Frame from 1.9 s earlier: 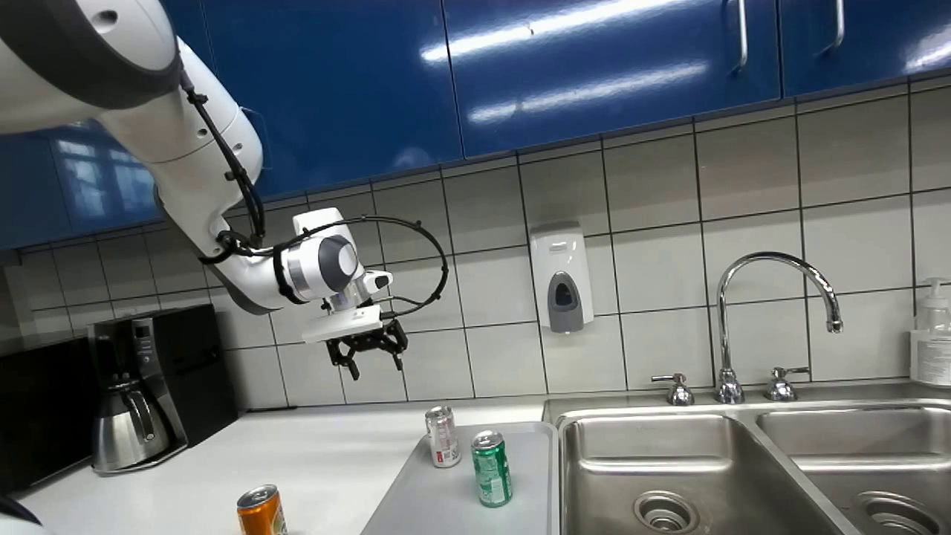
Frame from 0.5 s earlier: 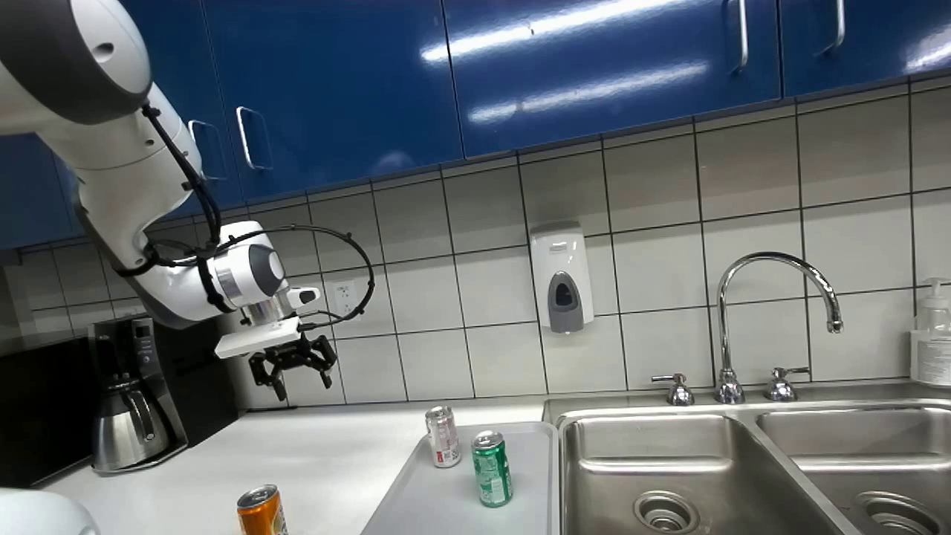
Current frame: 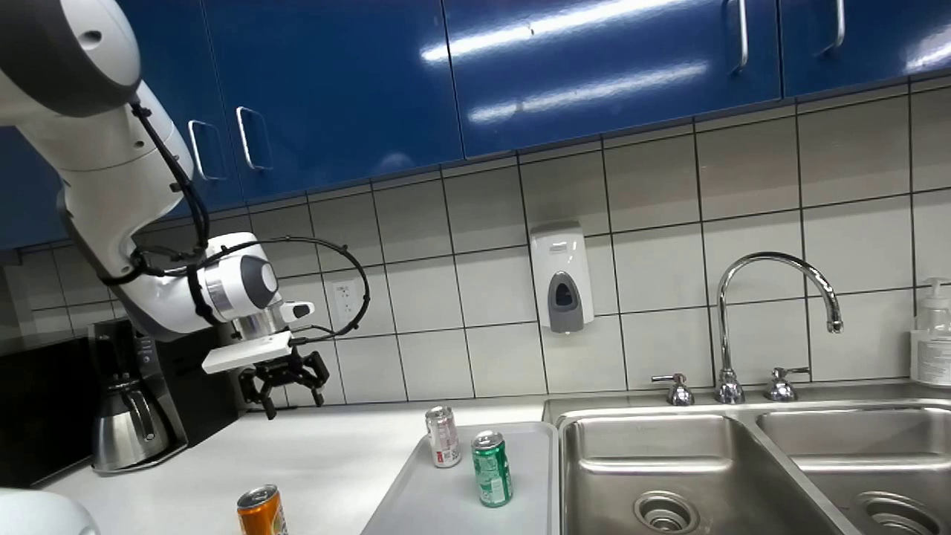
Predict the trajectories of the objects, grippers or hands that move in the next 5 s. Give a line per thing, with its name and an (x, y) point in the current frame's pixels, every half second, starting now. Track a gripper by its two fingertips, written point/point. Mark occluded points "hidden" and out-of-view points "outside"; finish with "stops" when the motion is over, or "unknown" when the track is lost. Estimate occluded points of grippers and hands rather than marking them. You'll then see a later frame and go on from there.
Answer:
gripper: (320, 404)/(275, 417) (307, 424)/(259, 437) (302, 441)/(252, 453) (300, 457)/(250, 469) (300, 465)/(248, 478) (299, 476)/(246, 490) (297, 486)/(243, 500) (296, 492)/(241, 507) (294, 498)/(239, 513) (294, 500)/(238, 515) (291, 506)/(238, 519)

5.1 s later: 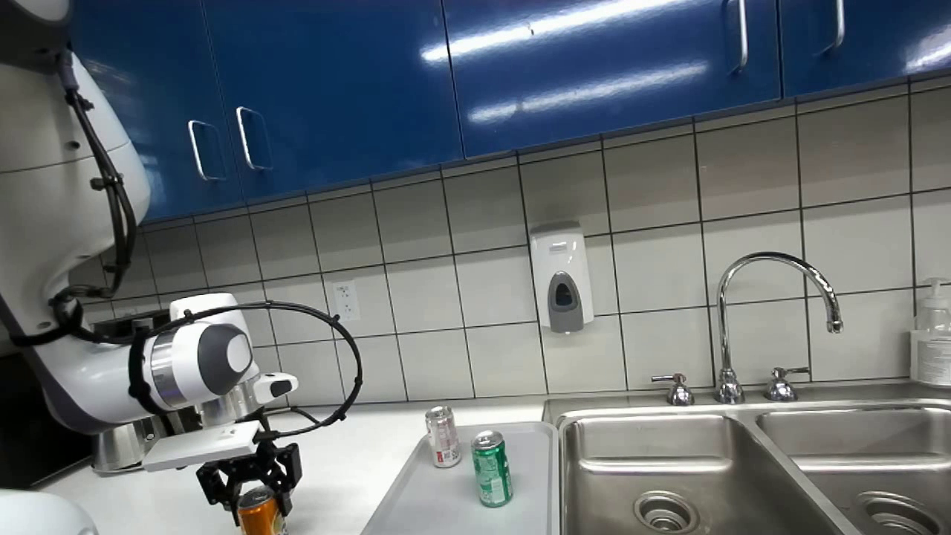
orange soda can: (263, 523) (263, 523) (267, 504) (289, 491) (316, 480) (346, 476) (371, 478) (391, 483) (403, 491) (409, 501) (412, 507)
gripper: (287, 510)/(243, 521) (284, 513)/(246, 522) (287, 492)/(250, 501) (301, 476)/(266, 483) (333, 468)/(299, 475) (365, 464)/(331, 471) (389, 464)/(355, 471) (409, 471)/(374, 478) (422, 477)/(386, 484) (428, 489)/(391, 496) (431, 494)/(391, 502)

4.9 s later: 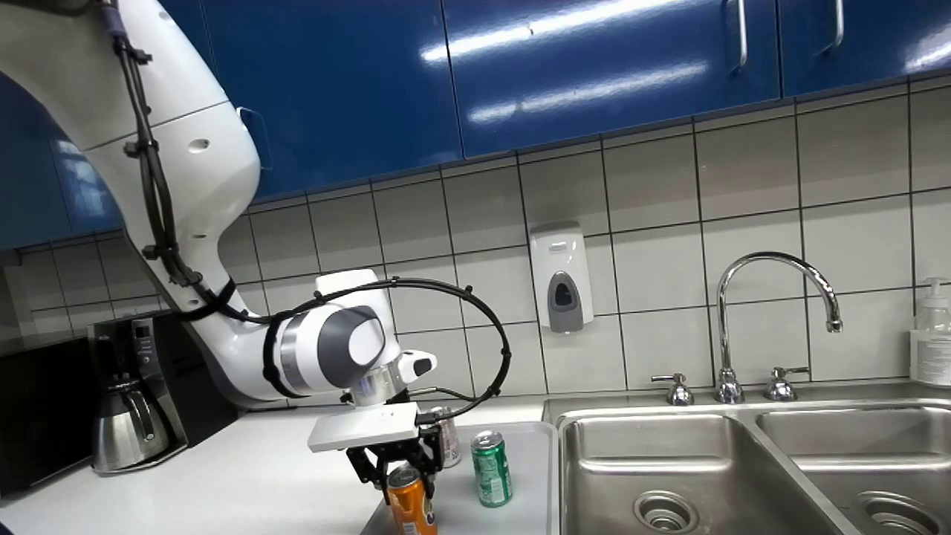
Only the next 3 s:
gripper: (430, 494)/(393, 502) (438, 487)/(383, 499) (441, 472)/(387, 485) (441, 447)/(389, 462) (434, 427)/(382, 443) (413, 416)/(360, 434) (395, 409)/(341, 428)

